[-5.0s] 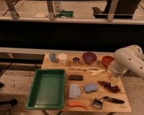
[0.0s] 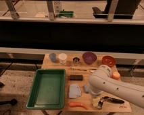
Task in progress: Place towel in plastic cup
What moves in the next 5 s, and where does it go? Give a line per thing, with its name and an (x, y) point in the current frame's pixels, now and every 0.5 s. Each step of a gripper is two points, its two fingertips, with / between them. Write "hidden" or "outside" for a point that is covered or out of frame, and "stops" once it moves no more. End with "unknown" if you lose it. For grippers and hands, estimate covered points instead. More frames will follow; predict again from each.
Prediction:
robot's right gripper: (94, 105)/(87, 87) (94, 107)/(86, 88) (93, 108)/(85, 90) (92, 110)/(85, 92) (92, 111)/(84, 93) (91, 112)/(84, 94) (90, 112)/(83, 94) (81, 103)/(74, 88) (80, 99)/(72, 85) (80, 102)/(74, 89) (81, 102)/(75, 92)

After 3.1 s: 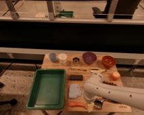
light grey towel: (75, 91) (75, 91) (75, 91) (75, 91) (75, 91) (74, 89) (74, 88) (73, 86) (73, 84) (72, 83) (72, 81)
robot's right gripper: (89, 111)/(82, 93) (80, 102)/(73, 87) (80, 100)/(73, 86) (80, 102)/(74, 89) (81, 102)/(75, 92) (81, 101)/(76, 93) (79, 99)/(77, 96) (79, 95)/(78, 94) (78, 92)/(77, 91) (77, 88)/(77, 87) (77, 84)/(76, 83)

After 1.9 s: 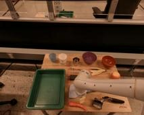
light grey towel: (75, 91) (74, 89) (74, 88) (73, 86) (73, 85) (72, 83) (72, 82) (72, 80) (71, 78) (71, 77) (70, 75)
robot's right gripper: (81, 102)/(75, 92) (80, 102)/(76, 93) (80, 100)/(77, 95) (79, 96)/(78, 96) (78, 93)/(78, 92) (77, 90)/(77, 89) (77, 85)/(76, 84) (76, 82)/(76, 81) (76, 79)/(75, 78) (74, 76)/(74, 75) (73, 73)/(72, 73)

